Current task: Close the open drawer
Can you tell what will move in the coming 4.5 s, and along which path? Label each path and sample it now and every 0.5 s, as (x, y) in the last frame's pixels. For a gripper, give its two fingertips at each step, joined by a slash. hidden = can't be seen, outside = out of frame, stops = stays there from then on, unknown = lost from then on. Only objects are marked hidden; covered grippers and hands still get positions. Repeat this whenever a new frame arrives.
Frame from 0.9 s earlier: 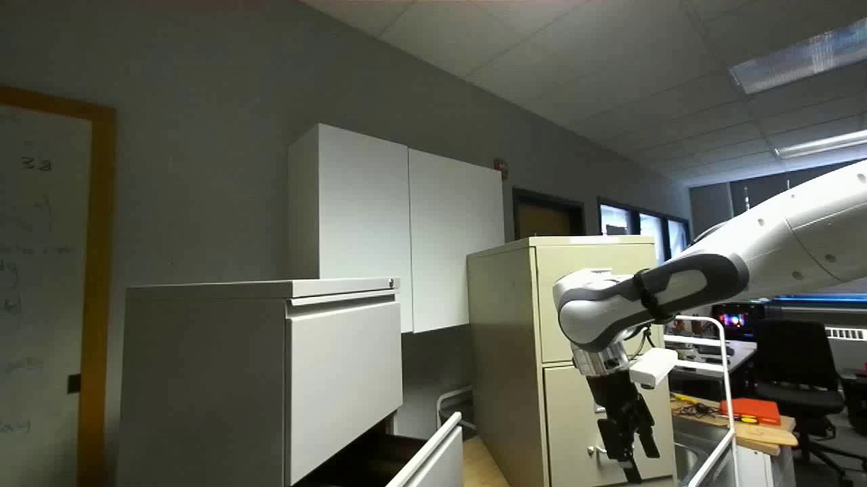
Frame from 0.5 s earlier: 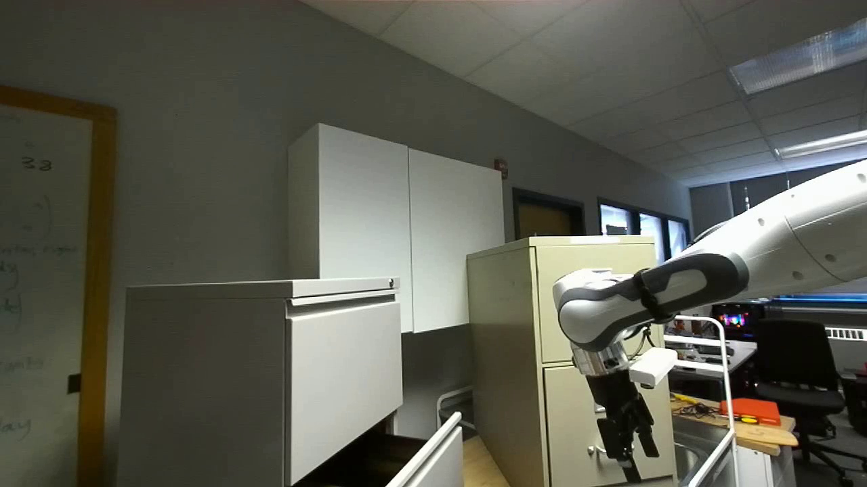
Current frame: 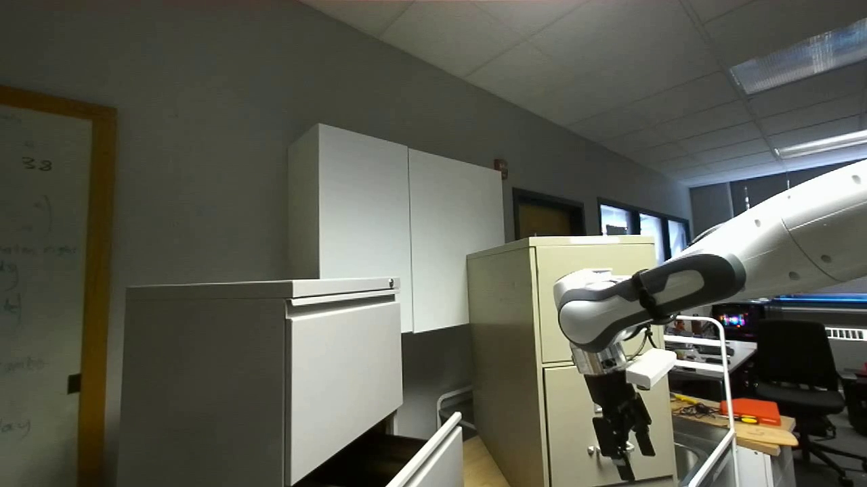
light gray cabinet drawer: (405, 463) (405, 463) (405, 463) (405, 463) (405, 463) (400, 463) (393, 463) (385, 463) (375, 464) (368, 464)
gripper: (650, 455)/(631, 477) (584, 441)/(562, 454) (530, 450)/(521, 452) (487, 424)/(486, 424) (459, 428)/(459, 428) (451, 436)/(450, 436) (438, 434)/(438, 434) (423, 432)/(423, 432) (409, 430)/(409, 430) (399, 428)/(399, 428)

